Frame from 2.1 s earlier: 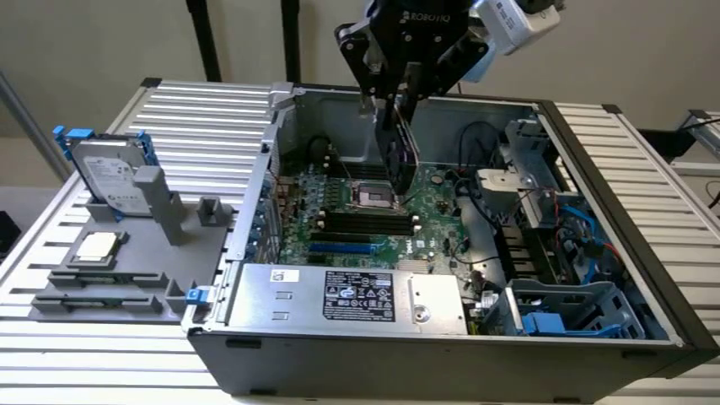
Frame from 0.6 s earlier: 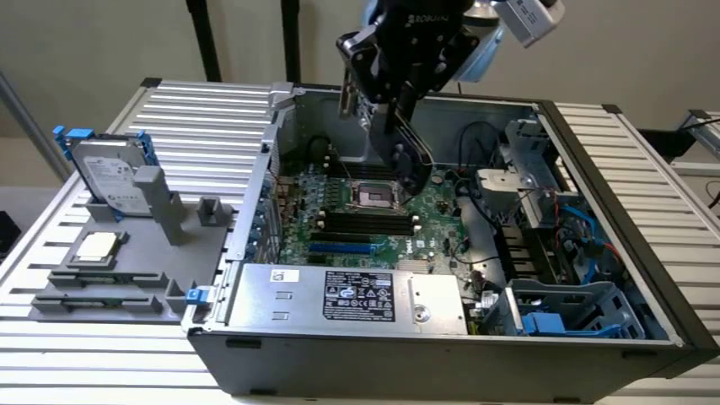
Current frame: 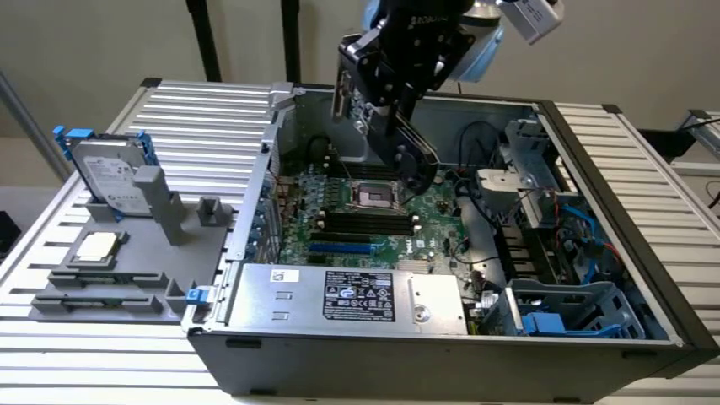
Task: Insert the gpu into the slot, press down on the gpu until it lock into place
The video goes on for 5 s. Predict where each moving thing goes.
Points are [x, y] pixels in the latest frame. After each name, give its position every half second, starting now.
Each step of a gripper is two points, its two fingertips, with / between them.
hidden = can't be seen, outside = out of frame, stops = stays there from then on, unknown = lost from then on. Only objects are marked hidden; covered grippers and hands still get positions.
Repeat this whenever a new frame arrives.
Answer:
gripper: [395, 124]/[382, 128] [394, 125]/[383, 130] [394, 125]/[383, 131] [394, 126]/[385, 132] [395, 126]/[387, 134] [396, 126]/[389, 134] [397, 126]/[391, 134] [397, 126]/[392, 135] [396, 127]/[392, 137] stops

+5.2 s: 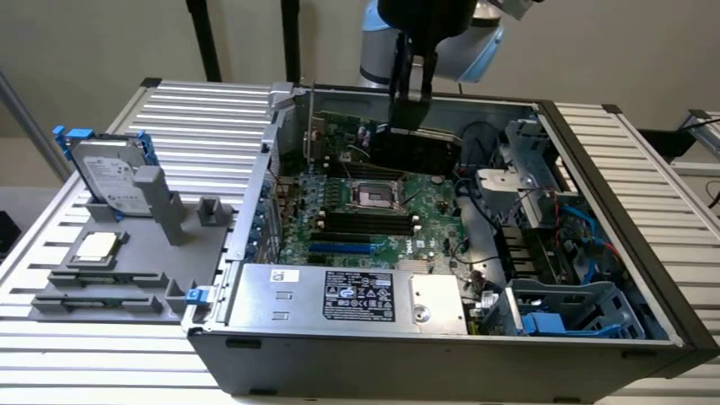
graphics card with black cooler: [384, 144] [382, 147] [376, 149] [374, 150] [372, 151] [371, 153] [369, 155] [367, 157] [365, 161] [363, 167] [360, 173]
gripper: [394, 133]/[393, 143] [393, 135]/[394, 146] [387, 138]/[388, 148] [383, 140]/[384, 150] [383, 139]/[384, 149] [383, 138]/[384, 149] [383, 139]/[384, 149] [379, 144]/[379, 154] [374, 150]/[375, 160] [373, 156]/[373, 167] [371, 162]/[371, 173]

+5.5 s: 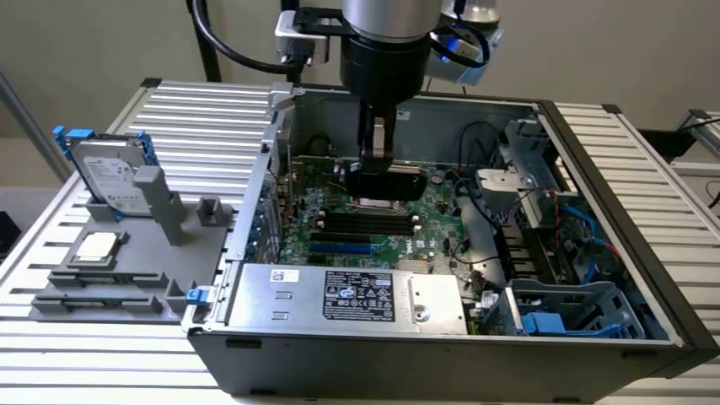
graphics card with black cooler: [358, 179] [356, 186] [354, 194] [352, 201] [350, 209] [348, 213] [346, 216] [343, 219] [341, 222] stops
gripper: [367, 168]/[367, 178] [365, 174]/[365, 184] [364, 180]/[364, 190] [363, 189]/[363, 200] [361, 197]/[361, 207] [356, 202]/[356, 212] [354, 206]/[354, 217] [352, 210]/[352, 221] [350, 212]/[349, 223] stops

